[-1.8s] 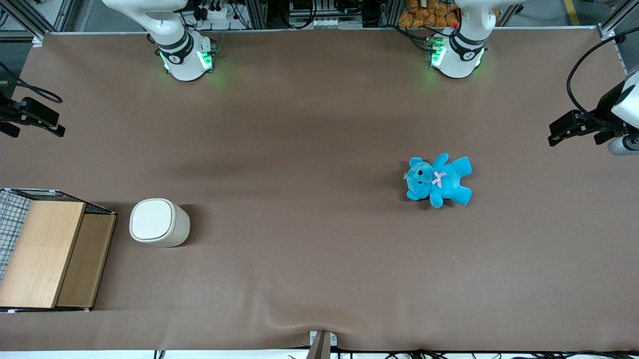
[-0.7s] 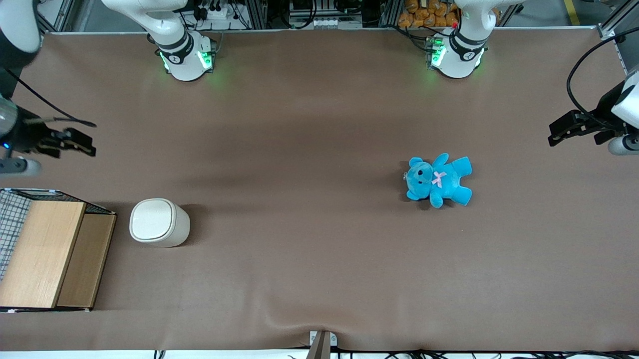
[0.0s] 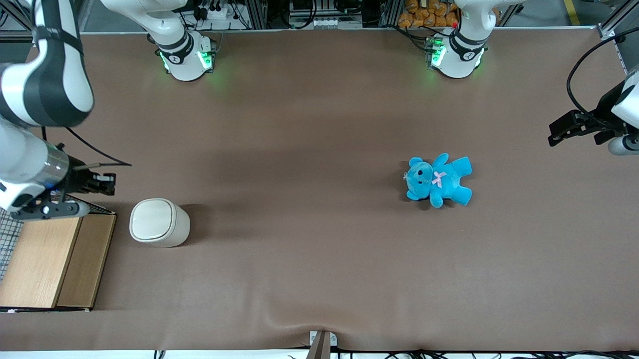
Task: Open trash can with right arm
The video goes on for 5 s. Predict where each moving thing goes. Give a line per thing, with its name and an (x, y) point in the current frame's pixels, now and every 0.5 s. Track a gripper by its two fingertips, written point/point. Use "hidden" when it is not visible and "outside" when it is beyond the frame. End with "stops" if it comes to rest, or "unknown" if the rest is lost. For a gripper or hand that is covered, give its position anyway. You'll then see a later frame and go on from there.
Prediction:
gripper: (112, 192)/(113, 191) (129, 208)/(129, 208) (129, 215)/(129, 215) (133, 217)/(133, 217) (136, 224)/(136, 224) (136, 224)/(136, 224) (135, 224)/(135, 224) (135, 225)/(136, 225) (136, 225)/(137, 225) (137, 219)/(137, 219) (139, 212)/(139, 212)

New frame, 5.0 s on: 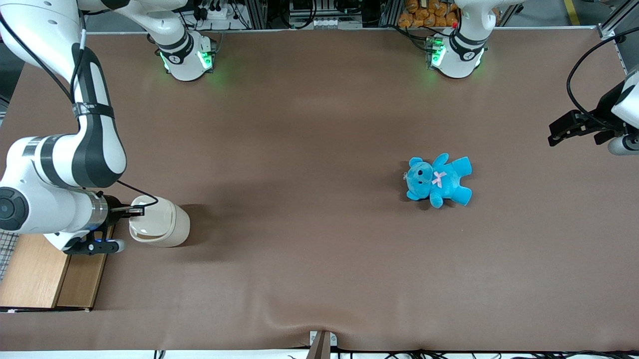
gripper: (139, 212)/(140, 212) (142, 205)/(147, 204) (125, 199)/(151, 197) (92, 187)/(125, 185) (58, 162)/(95, 160) (40, 131)/(79, 130) (28, 114)/(68, 113) (21, 120)/(62, 120) (20, 118)/(62, 118) (20, 118)/(61, 118) (26, 121)/(66, 122)

